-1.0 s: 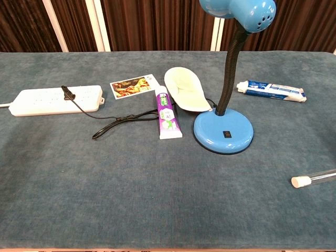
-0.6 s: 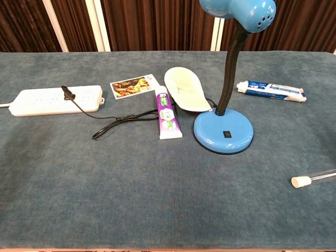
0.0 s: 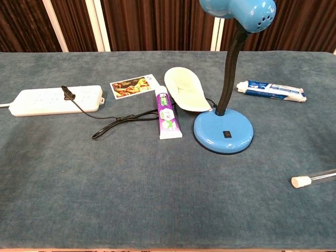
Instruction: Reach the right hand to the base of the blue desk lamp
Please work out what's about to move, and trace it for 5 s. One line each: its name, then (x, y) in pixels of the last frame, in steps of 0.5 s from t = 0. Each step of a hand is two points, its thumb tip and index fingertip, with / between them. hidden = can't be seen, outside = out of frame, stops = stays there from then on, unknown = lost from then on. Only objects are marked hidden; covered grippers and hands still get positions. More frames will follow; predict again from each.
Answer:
five-fingered robot hand: outside outside (290, 160)/(262, 110) (256, 169)/(231, 124) (253, 169)/(229, 126) (252, 175)/(228, 132) (253, 177)/(227, 135) (254, 173)/(228, 132) (256, 155)/(236, 111) outside outside

